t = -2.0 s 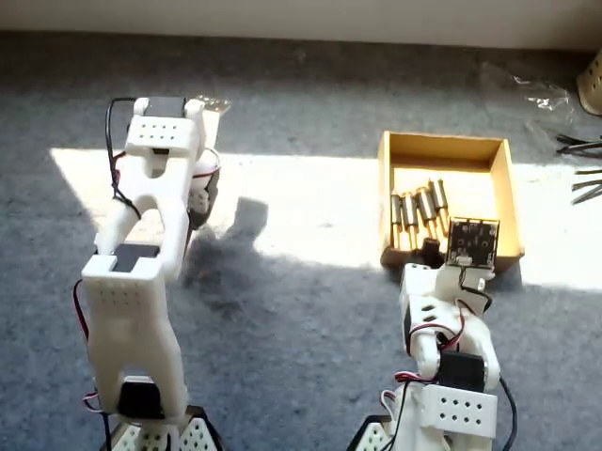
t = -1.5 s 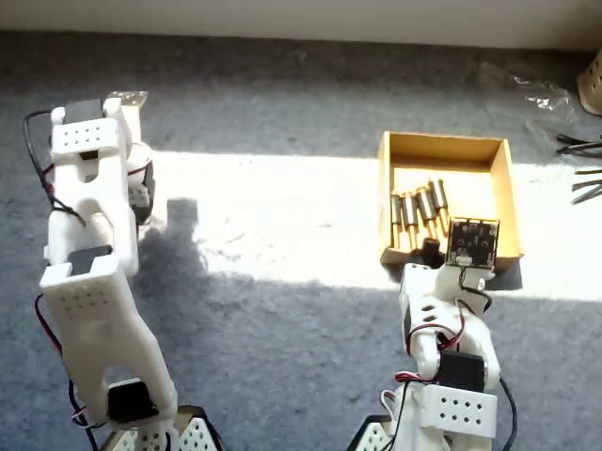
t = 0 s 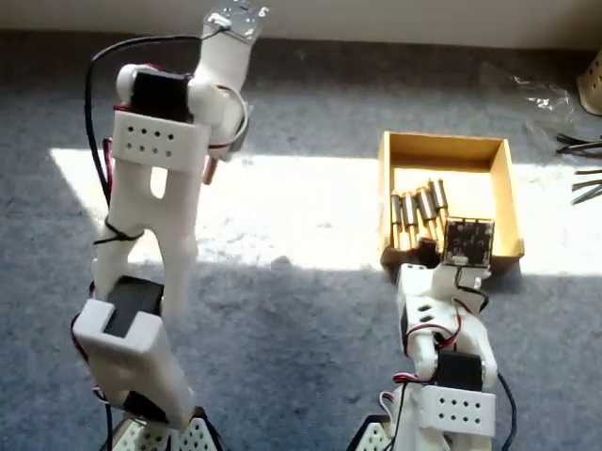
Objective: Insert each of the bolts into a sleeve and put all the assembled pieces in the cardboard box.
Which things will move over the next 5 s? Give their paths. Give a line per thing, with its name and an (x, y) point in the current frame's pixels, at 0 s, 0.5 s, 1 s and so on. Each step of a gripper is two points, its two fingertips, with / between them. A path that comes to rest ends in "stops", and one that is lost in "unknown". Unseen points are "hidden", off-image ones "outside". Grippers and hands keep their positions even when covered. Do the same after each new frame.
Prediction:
copper-colored bolt: (214, 158) (240, 145) (230, 145) (214, 126) (177, 125) (171, 168) (212, 193) (249, 205) (257, 204) (256, 200) (252, 209)
black cylindrical sleeve: (426, 251) (374, 252) (346, 238) (314, 232) (281, 237) (267, 247) (273, 259) (273, 265) (281, 260) (286, 257) (293, 253)
left gripper: (207, 143)/(225, 148) (228, 136)/(248, 144) (218, 139)/(241, 147) (199, 122)/(226, 128) (161, 123)/(195, 127) (157, 164)/(190, 166) (199, 188)/(230, 191) (237, 200)/(265, 206) (245, 200)/(273, 205) (245, 196)/(273, 201) (241, 208)/(269, 209)
right gripper: (416, 254)/(436, 253) (362, 257)/(384, 253) (333, 241)/(355, 235) (301, 235)/(323, 225) (268, 242)/(290, 227) (253, 251)/(277, 235) (259, 262)/(283, 246) (260, 267)/(282, 252) (268, 263)/(289, 249) (273, 261)/(295, 247) (280, 256)/(304, 243)

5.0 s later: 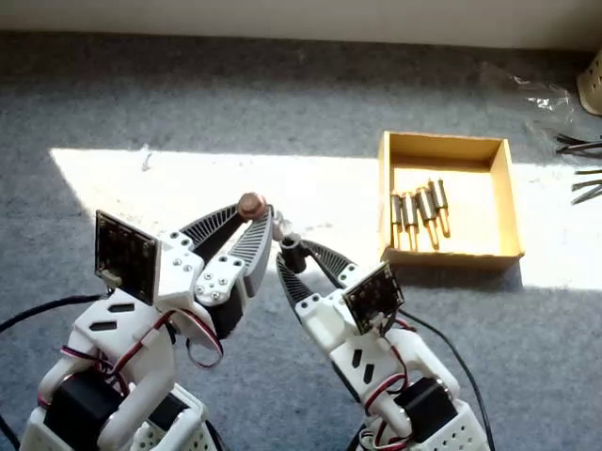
copper-colored bolt: (252, 209) (238, 219) (243, 223) (246, 227) (247, 229) (264, 238) (268, 240) (270, 244) (279, 254) (291, 248) (327, 235)
black cylindrical sleeve: (293, 253) (282, 261) (282, 263) (278, 258) (277, 257) (277, 257) (277, 256) (277, 256) (278, 256) (289, 247) (325, 234)
left gripper: (241, 208)/(269, 209) (225, 216)/(256, 217) (230, 220)/(259, 221) (231, 225)/(261, 226) (233, 226)/(262, 227) (251, 234)/(277, 238) (255, 236)/(281, 241) (256, 234)/(308, 252) (233, 210)/(288, 225) (198, 181)/(254, 189) (182, 182)/(239, 187)
right gripper: (280, 256)/(304, 243) (269, 264)/(293, 249) (268, 265)/(291, 250) (265, 261)/(286, 242) (264, 259)/(284, 240) (265, 259)/(285, 240) (265, 259)/(285, 240) (265, 259)/(285, 240) (266, 259)/(287, 240) (275, 251)/(298, 234) (310, 237)/(335, 223)

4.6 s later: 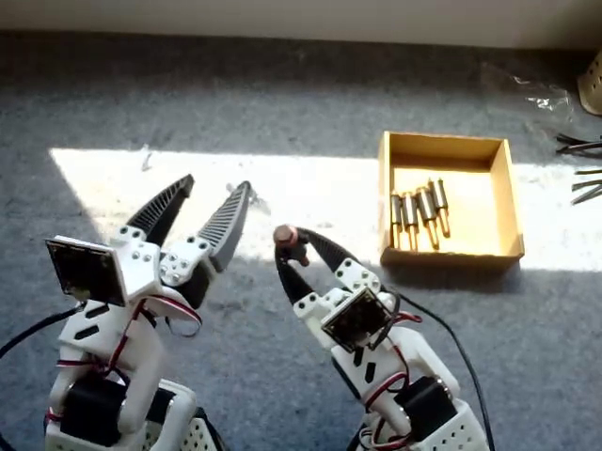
copper-colored bolt: (293, 246) (335, 232) (377, 217) (406, 202) (424, 179) (449, 156) (457, 167) (458, 183) (456, 193) (454, 203) (455, 203)
black cylindrical sleeve: (292, 245) (334, 231) (376, 218) (405, 204) (424, 180) (449, 154) (457, 161) (458, 174) (456, 184) (453, 194) (454, 193)
left gripper: (191, 176)/(247, 182) (180, 184)/(237, 189) (168, 192)/(226, 195) (162, 199)/(201, 201) (158, 205)/(166, 205) (148, 212)/(155, 211) (147, 215)/(153, 215) (149, 216)/(155, 216) stops
right gripper: (277, 249)/(301, 232) (319, 234)/(343, 221) (360, 219)/(386, 210) (389, 205)/(415, 199) (411, 184)/(434, 181) (437, 159)/(459, 158) (447, 163)/(468, 164) (449, 174)/(469, 176) (447, 184)/(467, 185) (445, 195)/(466, 195) (445, 186)/(469, 185)

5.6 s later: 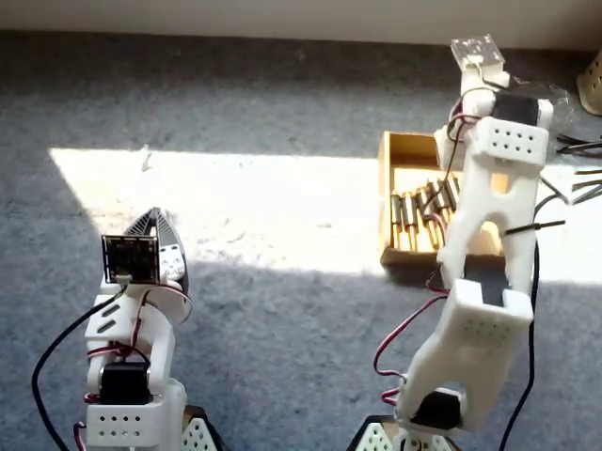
left gripper: (152, 209)/(158, 209) (152, 207)/(158, 207) (152, 207)/(158, 207) (152, 207)/(158, 207) (152, 207)/(158, 207) (152, 207)/(158, 207) (153, 210)/(159, 210) (154, 213)/(160, 213) (158, 235)/(165, 235) (172, 274)/(179, 276) (176, 294)/(182, 295)
right gripper: (446, 176)/(474, 174) (425, 157)/(451, 151) (414, 156)/(431, 151) (414, 173)/(423, 169) (414, 229)/(421, 226) (422, 258)/(429, 257) (414, 264)/(420, 262) (405, 270)/(412, 267) (395, 288)/(402, 285) (391, 303)/(398, 301) (387, 309)/(394, 307)

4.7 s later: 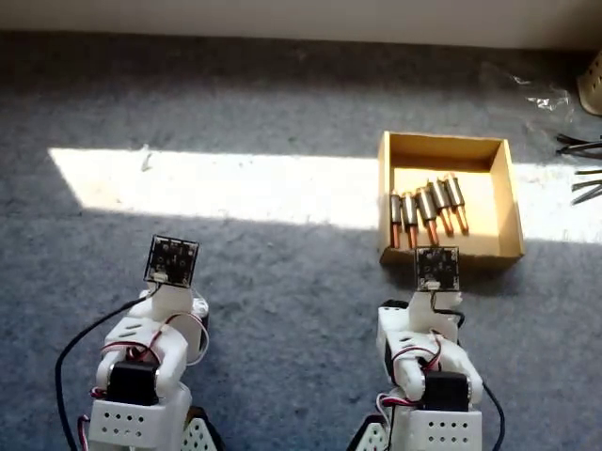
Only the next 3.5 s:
left gripper: (180, 287)/(186, 288) (173, 299)/(180, 300) stops
right gripper: (391, 303)/(399, 302) (384, 313)/(391, 311) stops

